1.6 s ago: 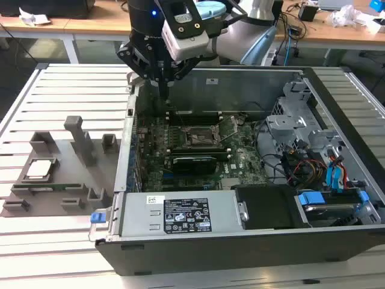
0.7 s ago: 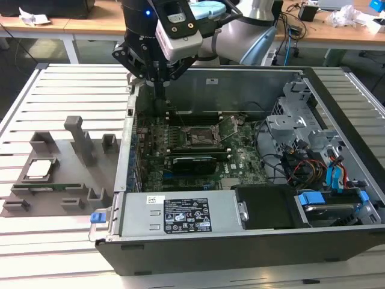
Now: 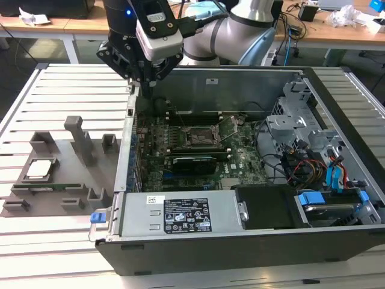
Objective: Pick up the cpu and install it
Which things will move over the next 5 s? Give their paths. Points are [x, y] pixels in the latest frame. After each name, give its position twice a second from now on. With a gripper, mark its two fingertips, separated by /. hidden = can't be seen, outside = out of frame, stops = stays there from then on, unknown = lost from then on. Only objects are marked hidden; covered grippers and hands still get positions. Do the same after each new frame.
gripper: [148, 111]/[148, 111] [141, 111]/[141, 111] [136, 111]/[136, 111] [132, 111]/[132, 111] [127, 111]/[127, 111] [122, 111]/[122, 111] [117, 112]/[116, 112] [110, 112]/[110, 112] [105, 112]/[105, 112] [98, 112]/[98, 112] [92, 112]/[92, 112]

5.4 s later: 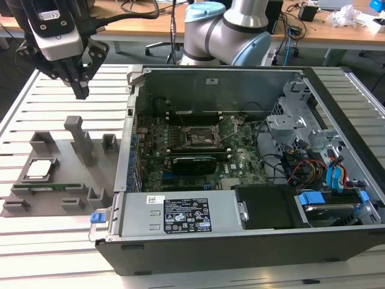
gripper: [86, 112]/[86, 112] [81, 112]/[80, 112] [76, 113]/[76, 113] [72, 113]/[71, 113] [67, 113]/[66, 113] [61, 114]/[60, 114] [51, 117]/[51, 117] [48, 119]/[48, 119] [42, 122]/[42, 122] [33, 125]/[32, 125] [25, 129]/[25, 129]

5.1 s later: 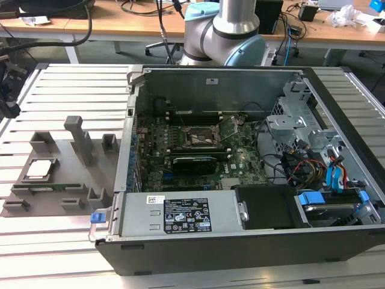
gripper: [22, 129]/[22, 129] [18, 131]/[18, 131] [18, 131]/[18, 131] [18, 131]/[18, 131] [19, 131]/[17, 131] [28, 131]/[8, 131] [29, 131]/[5, 131] [30, 132]/[5, 133] [33, 136]/[9, 137] [35, 141]/[11, 142] [36, 147]/[13, 148]

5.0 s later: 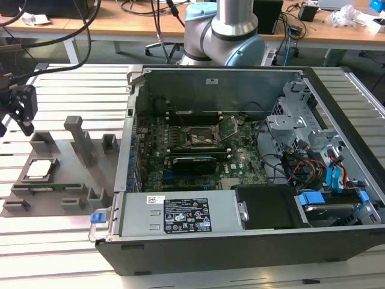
gripper: [36, 147]/[13, 148] [38, 153]/[15, 154] [42, 157]/[19, 159] [44, 160]/[22, 161] [47, 163]/[25, 164] [49, 166]/[28, 167] [52, 169]/[31, 170] [54, 172]/[33, 173] stops

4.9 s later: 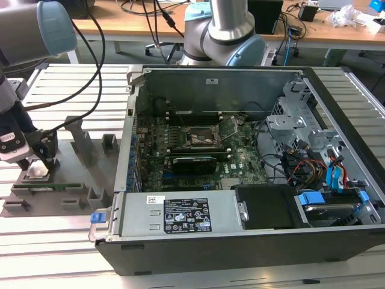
silver square CPU: [39, 168] [39, 168] [39, 168] [39, 168] [39, 168] [39, 168] [38, 167] [35, 164] [32, 160] [29, 156] [26, 152]
gripper: [56, 173]/[34, 175] [57, 174]/[34, 176] [58, 176]/[35, 177] [58, 176]/[35, 178] [57, 177]/[37, 178] [57, 177]/[37, 178] [57, 177]/[37, 178] [54, 174]/[34, 176] [50, 168]/[29, 170] [47, 165]/[26, 166] [45, 161]/[23, 163]

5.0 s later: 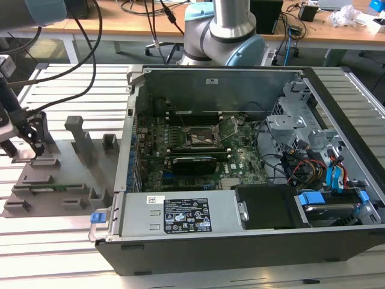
silver square CPU: [26, 152] [21, 147] [16, 141] [12, 134] [7, 126] [2, 115] [0, 110] hidden hidden [21, 101] [35, 101]
gripper: [45, 161]/[23, 163] [41, 157]/[19, 159] [38, 153]/[15, 154] [34, 147]/[10, 148] [29, 141]/[4, 142] [24, 135]/outside [16, 124]/outside [13, 120]/outside [24, 120]/outside [48, 120]/[21, 121] [64, 120]/[37, 121]

